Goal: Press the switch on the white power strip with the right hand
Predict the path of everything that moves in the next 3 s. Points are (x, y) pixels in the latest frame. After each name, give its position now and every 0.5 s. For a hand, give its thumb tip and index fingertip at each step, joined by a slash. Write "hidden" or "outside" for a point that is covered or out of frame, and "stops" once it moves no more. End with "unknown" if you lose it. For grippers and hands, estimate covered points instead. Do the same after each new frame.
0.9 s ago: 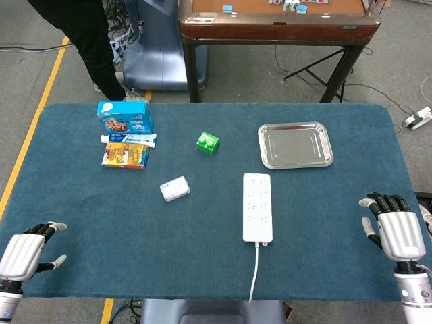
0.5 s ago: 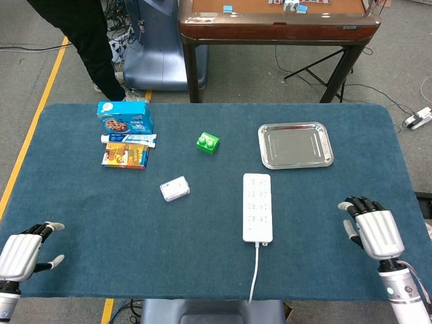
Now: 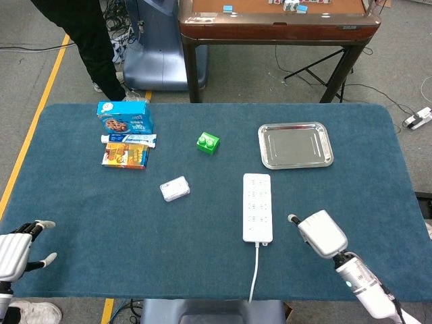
right robot hand: (304, 236)/(290, 218) (277, 237)/(264, 224) (273, 238)/(259, 226) (271, 239)/(257, 227) (269, 239)/(256, 227) (271, 237)/(255, 224) (305, 232)/(288, 208)

